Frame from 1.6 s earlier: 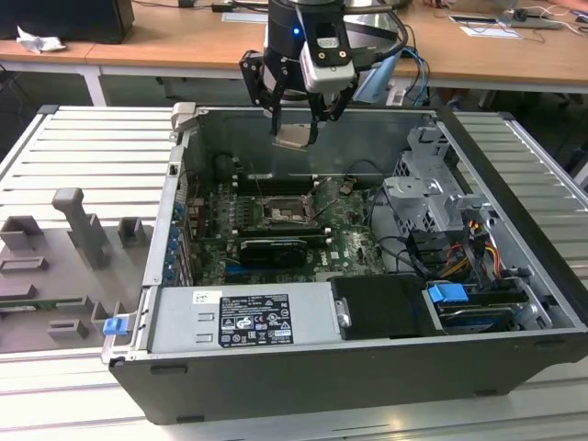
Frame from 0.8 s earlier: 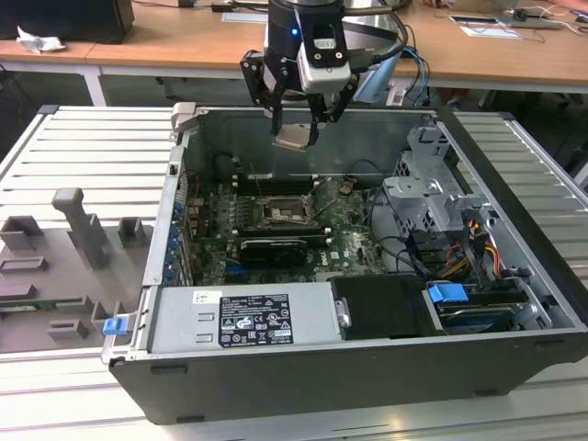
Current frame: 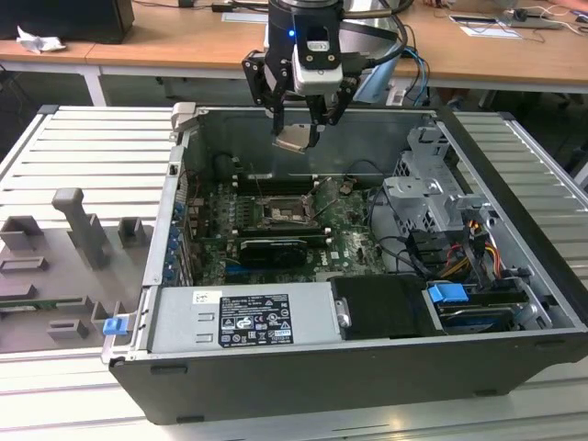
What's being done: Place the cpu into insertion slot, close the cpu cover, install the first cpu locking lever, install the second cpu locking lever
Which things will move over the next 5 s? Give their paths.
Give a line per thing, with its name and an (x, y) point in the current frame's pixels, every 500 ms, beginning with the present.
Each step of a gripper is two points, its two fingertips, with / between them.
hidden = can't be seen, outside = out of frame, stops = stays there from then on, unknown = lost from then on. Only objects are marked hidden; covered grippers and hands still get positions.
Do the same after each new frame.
gripper: (311, 159)/(281, 150) (311, 160)/(282, 150) (311, 161)/(282, 151) (312, 161)/(282, 151) (312, 162)/(283, 151) (312, 165)/(284, 152) (311, 168)/(286, 154) stops

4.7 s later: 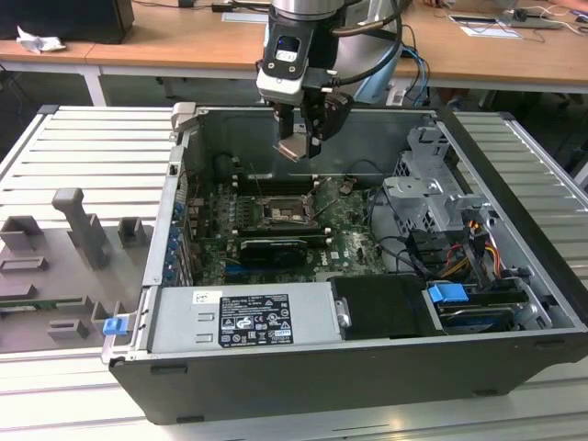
square silver cpu chip: (296, 146) (295, 149) (295, 151) (294, 154) (294, 156) (294, 156) (294, 157) stops
gripper: (311, 171)/(288, 155) (311, 172)/(289, 155) (311, 173)/(290, 156) (309, 180)/(289, 162) (309, 182)/(290, 164) (309, 182)/(290, 164) (309, 183)/(291, 164) stops

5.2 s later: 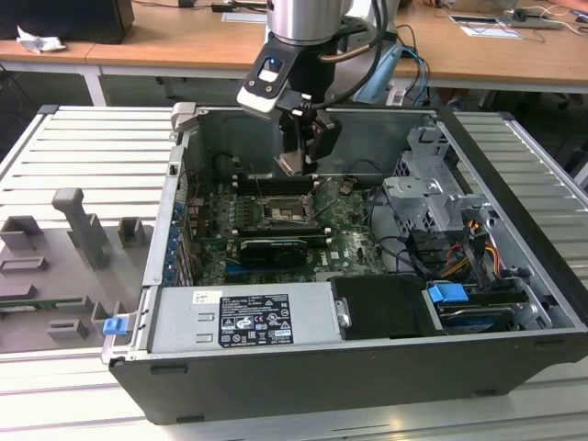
square silver cpu chip: (294, 162) (294, 162) (294, 164) (293, 167) (293, 168) (293, 169) (292, 170) (292, 172) (291, 173) stops
gripper: (308, 188)/(292, 169) (308, 189)/(292, 169) (308, 190)/(292, 171) (308, 192)/(293, 172) (307, 193)/(293, 174) (307, 194)/(293, 175) (307, 196)/(293, 176) (306, 198)/(293, 178) stops

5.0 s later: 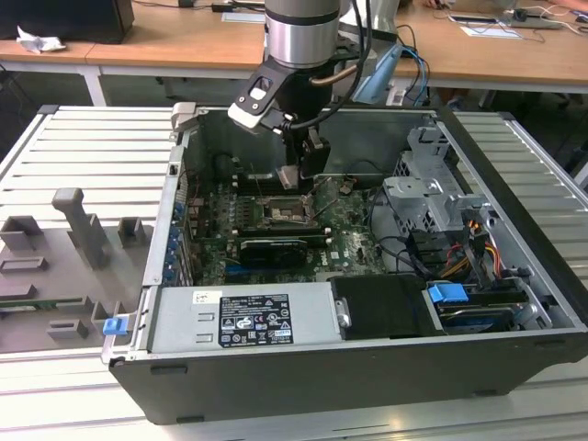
square silver cpu chip: (290, 176) (290, 177) (290, 180) (289, 184) (289, 186) (289, 190) (289, 196) (289, 202) stops
gripper: (305, 202)/(295, 181) (305, 203)/(295, 182) (305, 204)/(296, 183) (303, 209)/(295, 188) (302, 211)/(295, 190) (301, 216)/(294, 195) (300, 225)/(293, 204) (299, 228)/(293, 207) stops

